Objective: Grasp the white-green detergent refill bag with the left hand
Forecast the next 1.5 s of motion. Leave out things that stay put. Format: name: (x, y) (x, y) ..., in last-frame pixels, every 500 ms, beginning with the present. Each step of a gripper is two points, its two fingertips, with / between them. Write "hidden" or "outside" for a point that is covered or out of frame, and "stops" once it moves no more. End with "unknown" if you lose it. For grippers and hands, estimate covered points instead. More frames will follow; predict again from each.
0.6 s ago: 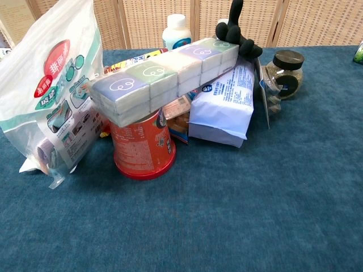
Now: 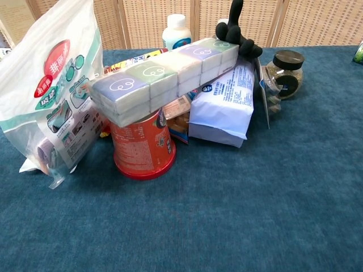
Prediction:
white-green plastic refill bag: (56, 94) (56, 94) (94, 99) (79, 110)
left gripper: outside (20, 156)/(26, 85) (81, 154)/(92, 75) (93, 139)/(99, 119)

